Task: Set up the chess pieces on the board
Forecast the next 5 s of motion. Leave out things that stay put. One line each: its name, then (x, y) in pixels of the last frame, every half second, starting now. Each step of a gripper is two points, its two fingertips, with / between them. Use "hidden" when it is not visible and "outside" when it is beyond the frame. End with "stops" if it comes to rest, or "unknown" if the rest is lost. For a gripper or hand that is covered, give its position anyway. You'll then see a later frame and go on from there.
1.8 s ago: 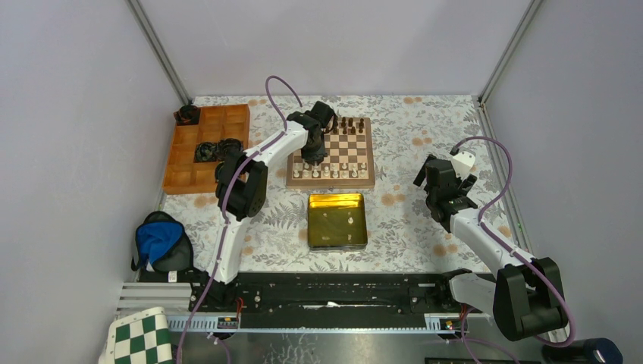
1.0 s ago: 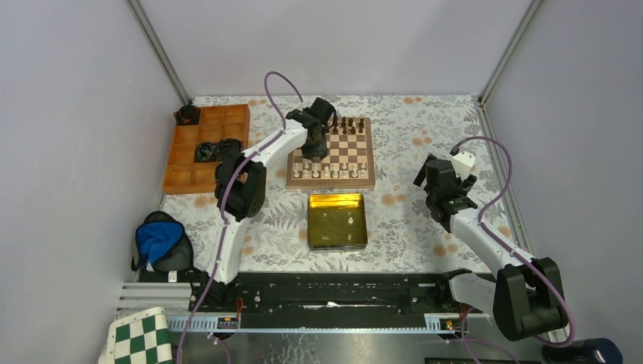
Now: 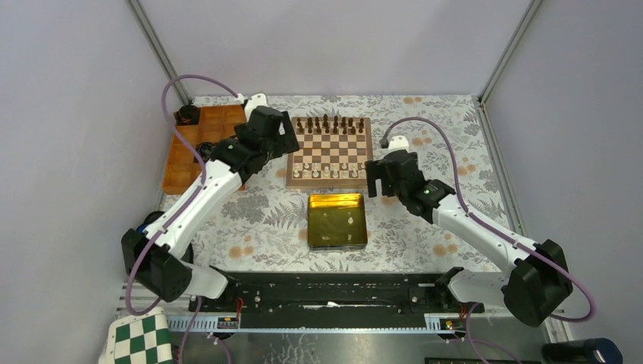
robot's left gripper: (264, 149)/(293, 140) (256, 148)/(286, 137) (254, 147)/(284, 135) (248, 146)/(278, 133) (245, 145)/(275, 132) stops
robot's right gripper: (371, 183)/(399, 178) (351, 204)/(375, 193) (347, 217)/(364, 207) (344, 219)/(354, 213) (344, 220)/(353, 215) (346, 217)/(353, 213) (347, 217)/(353, 213) (348, 219)/(354, 216) (348, 221)/(353, 219) (351, 219)/(351, 219) (337, 185)/(337, 185)

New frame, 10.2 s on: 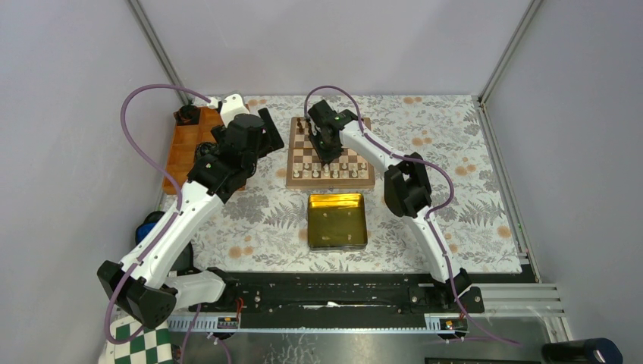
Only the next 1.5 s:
robot's right gripper: (322, 165)/(327, 162) (321, 163)/(327, 161) (322, 145)/(330, 141) (373, 137)/(400, 132)

